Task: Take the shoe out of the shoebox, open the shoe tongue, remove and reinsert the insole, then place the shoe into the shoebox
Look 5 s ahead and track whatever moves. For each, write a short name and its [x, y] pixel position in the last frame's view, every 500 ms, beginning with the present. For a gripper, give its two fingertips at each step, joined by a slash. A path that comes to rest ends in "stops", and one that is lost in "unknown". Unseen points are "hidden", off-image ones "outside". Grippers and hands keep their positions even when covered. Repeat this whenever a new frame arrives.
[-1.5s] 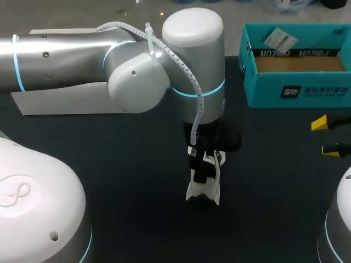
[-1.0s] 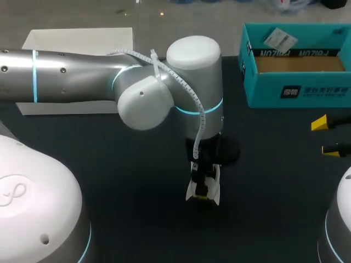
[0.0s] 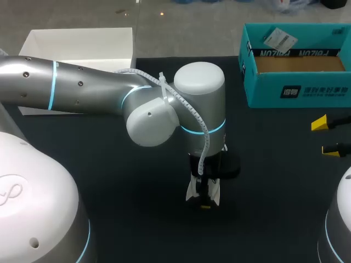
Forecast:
white sneaker with black logo: [205, 168] [205, 164] [204, 161] [203, 138] [195, 109] [188, 94] [186, 93] [140, 78] [90, 57] [61, 42] [39, 30]
robot's left gripper: [209, 187]/[206, 207] [205, 186]/[203, 207] [203, 191]/[204, 197] [200, 172]/[199, 178] [187, 141]/[185, 147] [178, 131]/[176, 138] [177, 131]/[175, 138] [131, 112]/[129, 119] [78, 91]/[76, 96] [39, 72]/[37, 77] [30, 55]/[29, 59]

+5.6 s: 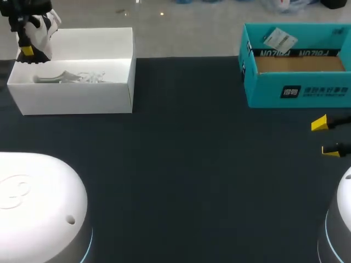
white sneaker with black logo: [38, 30] [33, 21] [34, 19] [36, 19] [42, 22] [49, 24] [54, 27] [58, 36] [63, 31] [64, 31] [68, 34]
robot's left gripper: [31, 51]/[30, 54] [23, 41]/[22, 45] [21, 37]/[20, 41] [24, 37]/[22, 40] [13, 33]/[8, 36] [12, 34]/[5, 35] [8, 29]/[1, 29] [17, 31]/[11, 29] [22, 30]/[17, 29] [26, 32]/[20, 32] [27, 32]/[21, 31]

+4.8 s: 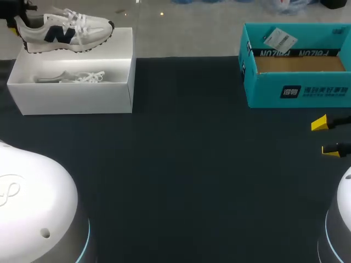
white sneaker with black logo: [65, 32] [72, 36] [76, 47] [78, 56] [81, 67] stops
robot's left gripper: [25, 34]/[19, 34] [34, 40]/[28, 40] [38, 50]/[32, 49] [43, 58]/[38, 57] [45, 67]/[40, 66] [52, 63]/[33, 61] [52, 47]/[28, 46] [48, 43]/[24, 42] [48, 55]/[22, 54] [50, 65]/[23, 64] [42, 73]/[16, 72]

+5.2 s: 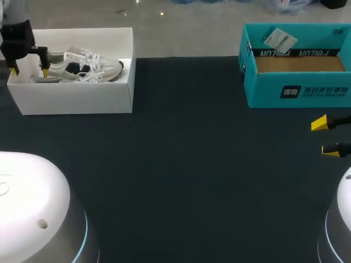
white sneaker with black logo: [76, 89] [76, 89] [76, 89] [76, 89] [76, 85] [76, 76] [74, 65] [71, 54] [77, 58] [86, 68] [95, 79]
robot's left gripper: [45, 75]/[19, 75] [45, 81]/[26, 80] [40, 85]/[28, 84] [41, 91]/[27, 91] [38, 94]/[32, 93] [36, 86]/[32, 85] [33, 68]/[28, 67] [26, 55]/[21, 54] [31, 60]/[26, 59] [29, 63]/[24, 63] [42, 79]/[37, 78]

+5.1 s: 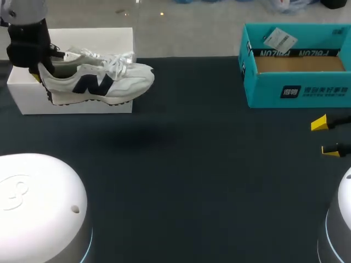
white sneaker with black logo: [97, 82] [116, 107] [133, 125] [144, 133] [162, 142] [171, 156] [172, 170] [175, 181] [178, 185] stops
robot's left gripper: [48, 82]/[42, 81] [62, 105]/[56, 105] [87, 127]/[82, 126] [90, 128]/[85, 127] [107, 147]/[101, 146] [111, 161]/[105, 161] [122, 178]/[117, 178] [126, 188]/[121, 187] [147, 186]/[122, 184] [125, 182]/[93, 188] [108, 185]/[79, 202]

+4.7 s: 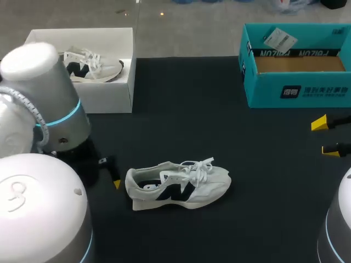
robot's left gripper: [115, 186]/[83, 196] [106, 180]/[81, 201] [94, 161]/[84, 191] [99, 156]/[88, 186] [96, 157]/[91, 186] [98, 166]/[98, 191] [118, 175]/[121, 200] [128, 178]/[129, 203] [136, 180]/[137, 205] [139, 182]/[139, 203] [134, 179]/[133, 200]

